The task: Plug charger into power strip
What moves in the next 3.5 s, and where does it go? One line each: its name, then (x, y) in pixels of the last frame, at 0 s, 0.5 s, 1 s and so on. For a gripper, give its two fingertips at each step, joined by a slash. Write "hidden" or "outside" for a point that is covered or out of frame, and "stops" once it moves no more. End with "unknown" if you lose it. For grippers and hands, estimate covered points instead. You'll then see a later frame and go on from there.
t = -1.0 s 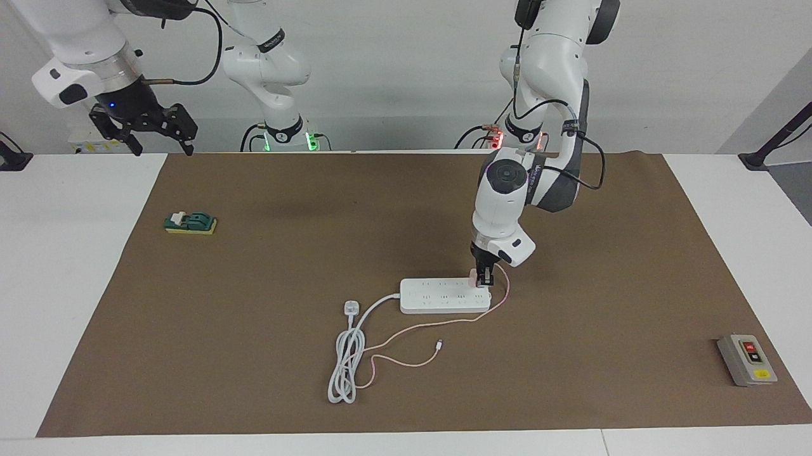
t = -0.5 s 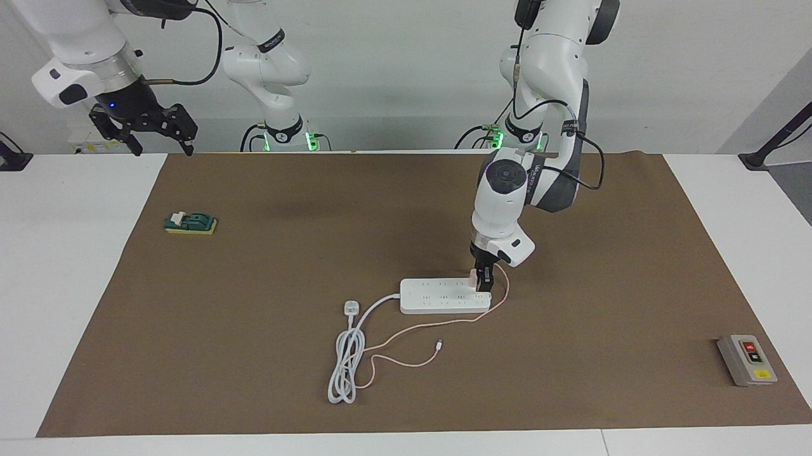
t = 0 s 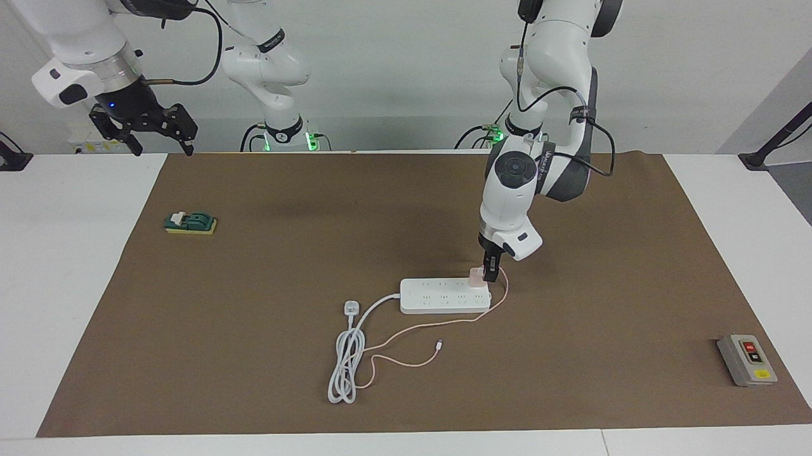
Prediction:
right gripper: (490, 281)/(490, 263) (508, 261)/(512, 245) (529, 236)/(538, 222) (561, 207)/(578, 195) (618, 168)/(652, 157) (609, 166)/(650, 158) (602, 167)/(647, 162) (604, 170)/(649, 167)

